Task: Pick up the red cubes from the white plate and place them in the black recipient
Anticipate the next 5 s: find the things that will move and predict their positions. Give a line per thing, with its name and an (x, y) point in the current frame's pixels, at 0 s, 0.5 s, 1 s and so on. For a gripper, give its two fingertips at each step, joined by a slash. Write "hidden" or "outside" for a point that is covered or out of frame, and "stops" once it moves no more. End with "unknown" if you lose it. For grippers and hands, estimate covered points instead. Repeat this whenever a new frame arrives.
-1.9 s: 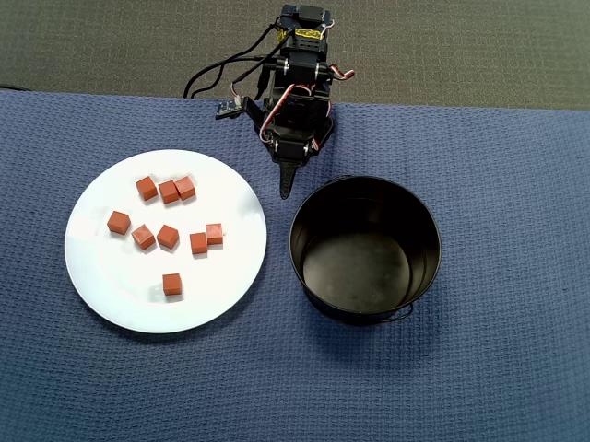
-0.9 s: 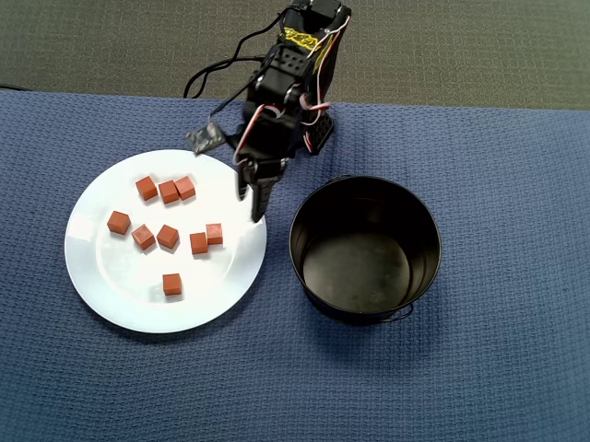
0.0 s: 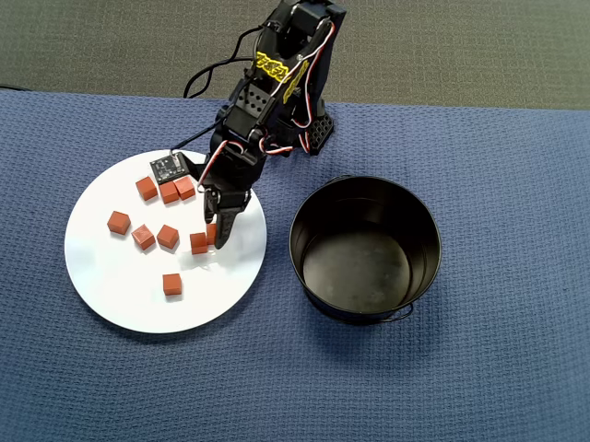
red cube: (214, 234) (214, 234) (207, 229) (206, 227) (206, 227) (206, 227) (206, 227) (205, 228) (204, 228) (195, 222) (300, 234)
gripper: (207, 230)/(213, 243) (214, 233)/(218, 243) (219, 232)/(219, 232) (224, 229)/(234, 253) (214, 224)/(234, 243) (215, 213)/(235, 229) (202, 221)/(222, 236) (199, 223)/(213, 233) (194, 227)/(203, 234) (190, 225)/(192, 228) (279, 201)/(280, 203)

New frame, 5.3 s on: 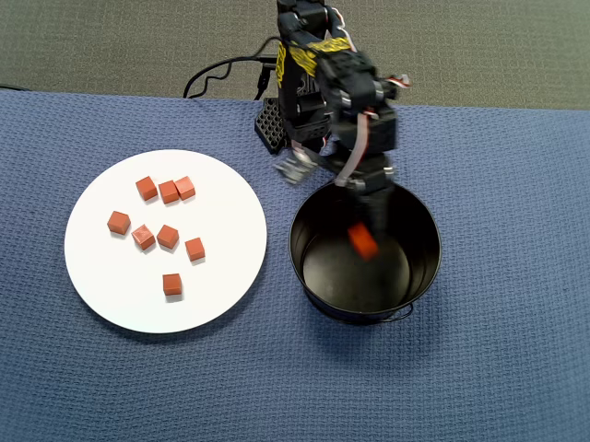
red cube: (363, 241) (395, 260) (390, 258) (390, 258) (390, 258) (390, 258) (390, 258) (391, 257) (395, 254) (399, 252) (400, 251)
red cube: (195, 249) (195, 249) (195, 249) (195, 249) (195, 249) (195, 249) (195, 246) (223, 248) (295, 266) (367, 283) (382, 286)
gripper: (361, 223)/(371, 234) (234, 230)/(241, 258) (175, 236)/(189, 260) (174, 239)/(184, 262) (187, 233)/(195, 255) (184, 241)/(191, 259) (185, 242)/(188, 248) (188, 230)/(188, 233) (305, 226)/(306, 228) (269, 231)/(288, 263) (163, 227)/(165, 245)

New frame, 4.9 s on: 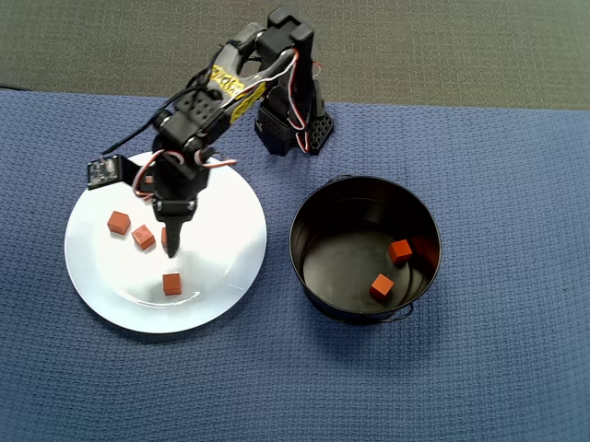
red cube: (382, 286) (382, 286) (382, 286) (382, 286) (382, 286) (384, 287) (395, 290) stops
red cube: (170, 238) (170, 238) (170, 238) (170, 237) (193, 234) (301, 244) (370, 285) stops
red cube: (171, 285) (171, 285) (171, 285) (171, 285) (171, 285) (171, 285) (171, 285) (171, 285) (171, 285) (171, 285) (167, 270)
gripper: (168, 227)/(171, 251) (162, 227)/(164, 243) (164, 229)/(164, 246) (166, 231)/(166, 238) (173, 228)/(173, 231) (313, 238)/(314, 242) (230, 237)/(237, 261) (167, 255)/(167, 278) (165, 271)/(163, 291) (171, 281)/(170, 295) (173, 280)/(173, 283)

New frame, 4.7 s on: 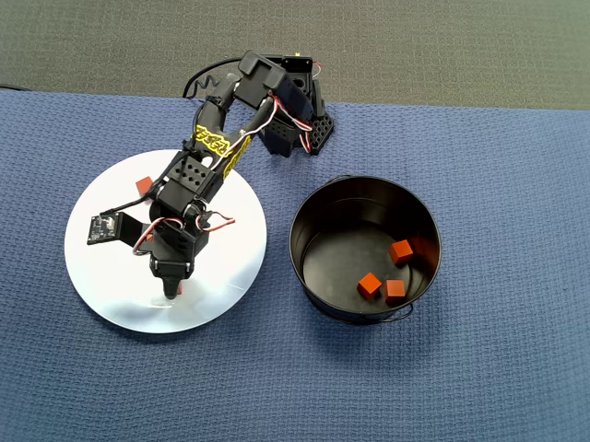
red cube: (370, 285) (370, 285) (370, 285) (375, 283) (380, 281) stops
red cube: (172, 285) (164, 261) (285, 240) (311, 256) (337, 271) (348, 277) (348, 277) (348, 277) (348, 277) (348, 277) (361, 286)
red cube: (143, 237) (143, 237) (143, 237) (143, 237) (143, 237) (143, 237) (143, 237) (143, 237) (152, 233) (235, 238) (355, 251)
gripper: (174, 280)/(173, 289) (164, 268)/(163, 271) (293, 239)/(294, 240) (303, 243)/(317, 270) (170, 227)/(165, 254) (144, 213)/(163, 235) (147, 218)/(167, 238) (136, 234)/(153, 254) (133, 236)/(135, 238) (229, 230)/(230, 232) (290, 218)/(313, 248)

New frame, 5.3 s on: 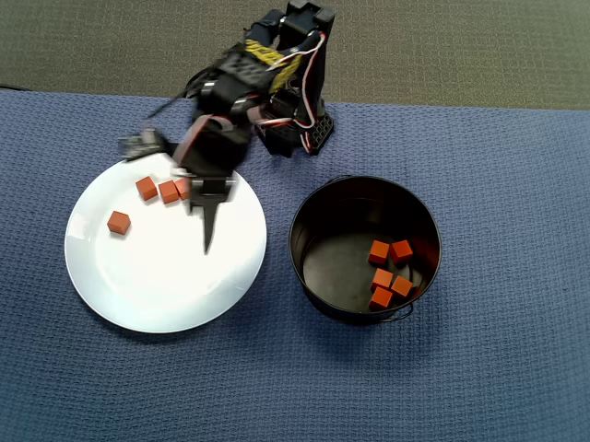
red cube: (118, 223) (118, 223) (118, 223) (119, 222) (119, 221) (143, 224) (261, 244) (367, 269) stops
gripper: (188, 220)/(200, 254) (141, 209)/(137, 234) (132, 217)/(126, 237) (125, 220)/(121, 232) (120, 216)/(118, 221) (120, 225)/(119, 227) (268, 229)/(268, 232) (243, 222)/(248, 256) (135, 196)/(142, 221) (125, 183)/(146, 204) (133, 192)/(148, 212)

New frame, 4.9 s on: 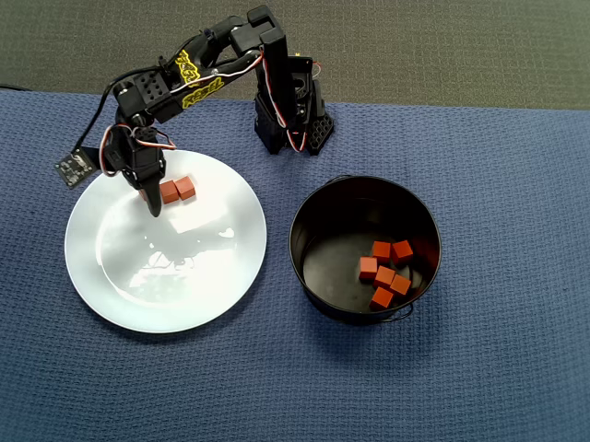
red cube: (147, 188) (150, 187) (150, 187) hidden hidden (162, 211) (289, 237) (323, 285) stops
gripper: (131, 191)/(146, 211) (133, 189)/(147, 209) (131, 179)/(142, 198) (135, 182)/(145, 198) (138, 184)/(139, 186) (157, 210)/(157, 212) (283, 234)/(283, 237) (236, 223)/(248, 255) (150, 199)/(155, 212) (136, 198)/(153, 222) (153, 195)/(169, 217)

